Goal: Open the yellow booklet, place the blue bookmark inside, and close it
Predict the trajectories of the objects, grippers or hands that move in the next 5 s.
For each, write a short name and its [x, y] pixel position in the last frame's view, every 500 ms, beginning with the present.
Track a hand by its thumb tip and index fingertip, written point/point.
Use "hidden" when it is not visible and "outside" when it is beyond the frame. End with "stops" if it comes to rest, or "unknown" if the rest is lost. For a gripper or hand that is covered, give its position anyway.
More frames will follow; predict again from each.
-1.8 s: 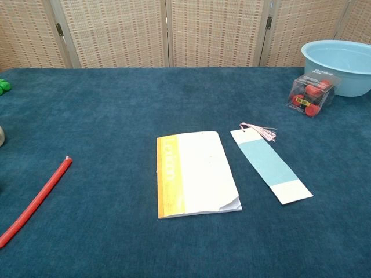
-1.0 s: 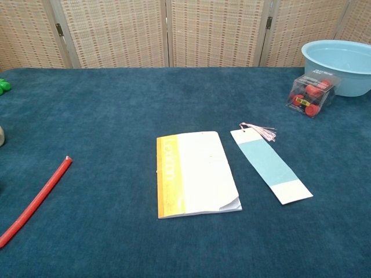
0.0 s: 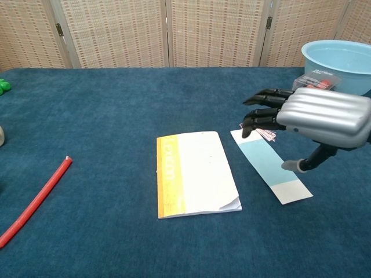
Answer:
yellow and white booklet: [196, 174] [196, 174] [196, 174] [196, 174] [190, 173] [180, 169] [171, 164] [166, 160] [186, 157] [215, 159] [219, 166]
right robot hand: [283, 166]/[244, 137] [253, 178]/[217, 158] [245, 184]/[210, 166] [239, 186]/[204, 170] [231, 184]/[201, 173] [220, 180]/[199, 173] [205, 169]/[195, 165] [193, 153]/[191, 152] [213, 141]/[211, 140] [231, 135]/[228, 133] [196, 125]/[194, 123]

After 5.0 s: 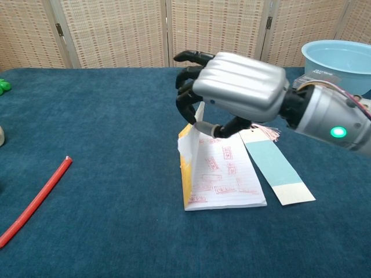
yellow and white booklet: [219, 166] [189, 158] [177, 159] [169, 158] stops
blue bookmark with pink tassel: [274, 164] [274, 164] [274, 164] [274, 164] [274, 164] [274, 164] [274, 164] [274, 164] [274, 164] [275, 164] [291, 163]
right robot hand: [196, 125]/[194, 123] [148, 112]/[146, 110] [141, 131]/[101, 106] [159, 134]/[98, 94] [231, 126]/[179, 92] [294, 164]/[251, 146] [284, 157]/[252, 151] [272, 149]/[248, 150] [268, 150]/[247, 151] [268, 151]/[247, 152] [289, 147]/[268, 148]

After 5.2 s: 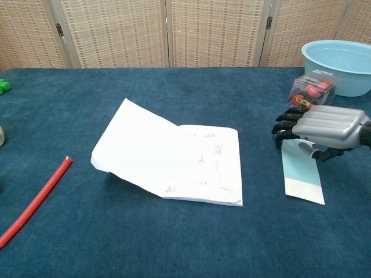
blue bookmark with pink tassel: [300, 163] [311, 167] [310, 166] [304, 164] [304, 164] [304, 164] [304, 164] [303, 163] [291, 144] [239, 148] [213, 146]
right robot hand: [300, 145]/[279, 147] [329, 164]/[294, 140] [333, 182]/[292, 152] [320, 177]/[280, 149] [326, 176]/[286, 152] [323, 176]/[285, 158] [321, 176]/[284, 159] [319, 174]/[284, 159] [305, 156]/[270, 139] [256, 155]/[219, 144] [231, 155]/[193, 146]

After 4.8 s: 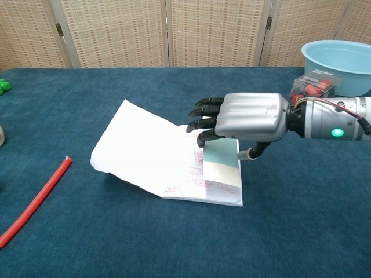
blue bookmark with pink tassel: [221, 148] [202, 144] [196, 152] [194, 157] [189, 158] [186, 160] stops
right robot hand: [238, 156]/[201, 147] [219, 153]/[182, 145] [214, 161]/[176, 152] [212, 165]/[174, 156] [206, 166]/[169, 155] [203, 165]/[161, 153] [198, 157]/[157, 142] [223, 179]/[186, 175] [213, 199]/[178, 195] [210, 200]/[176, 198] [199, 195]/[166, 193]

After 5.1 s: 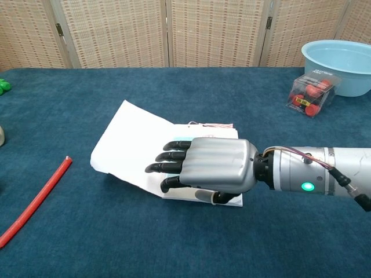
yellow and white booklet: [168, 156] [168, 155] [168, 154] [168, 154] [168, 154] [168, 154] [168, 154] [175, 153] [196, 156] [210, 159] [209, 162]
blue bookmark with pink tassel: [185, 160] [186, 158] [186, 156] [186, 156] [186, 156] [186, 156] [186, 156] [189, 156] [192, 157] stops
right robot hand: [196, 194]/[164, 192] [203, 198]/[172, 195] [200, 193]/[168, 190] [210, 152]/[179, 145] [246, 123]/[217, 113] [314, 94]/[279, 81] [343, 97]/[305, 81] [365, 95]/[324, 76] [370, 81]/[334, 62] [370, 76]/[340, 57] [370, 90]/[340, 71]
left robot hand: outside outside outside outside outside [12, 124]/[40, 66] [66, 129]/[94, 80] [115, 129]/[143, 82] [163, 117]/[187, 64] [206, 134]/[228, 79] [190, 147]/[214, 93]

